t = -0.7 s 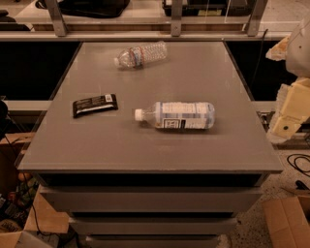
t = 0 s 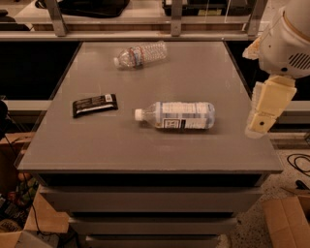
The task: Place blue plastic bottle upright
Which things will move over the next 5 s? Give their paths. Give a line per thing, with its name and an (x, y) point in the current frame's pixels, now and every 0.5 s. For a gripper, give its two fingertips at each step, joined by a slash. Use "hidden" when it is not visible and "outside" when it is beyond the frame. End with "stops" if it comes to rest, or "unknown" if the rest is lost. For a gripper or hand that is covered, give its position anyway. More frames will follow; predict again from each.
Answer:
blue-tinted plastic bottle with white label: (177, 115) (177, 115) (177, 115) (177, 115) (177, 115) (177, 115) (177, 114) (176, 108) (173, 91) (168, 78) (159, 79)
robot gripper with cream fingers: (253, 135)/(245, 55) (230, 137)/(222, 64) (208, 139)/(199, 73) (191, 143)/(182, 82) (184, 151)/(179, 92) (176, 145)/(174, 92) (172, 137)/(171, 99) (170, 125)/(170, 101) (166, 111)/(166, 84) (159, 96)/(157, 70) (147, 94)/(147, 69)

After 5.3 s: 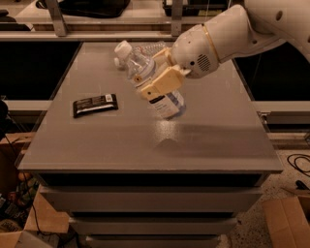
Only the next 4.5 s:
blue-tinted plastic bottle with white label: (153, 82) (147, 83) (141, 83) (138, 86) (138, 93) (138, 98) (139, 99) (124, 102) (79, 110) (73, 125)
robot gripper with cream fingers: (139, 94)/(139, 70) (134, 94)/(136, 71) (128, 94)/(132, 71) (125, 97)/(130, 74) (126, 105)/(130, 81) (126, 110)/(130, 86) (127, 110)/(131, 86) (134, 115)/(133, 81) (151, 129)/(139, 66) (150, 128)/(138, 65)

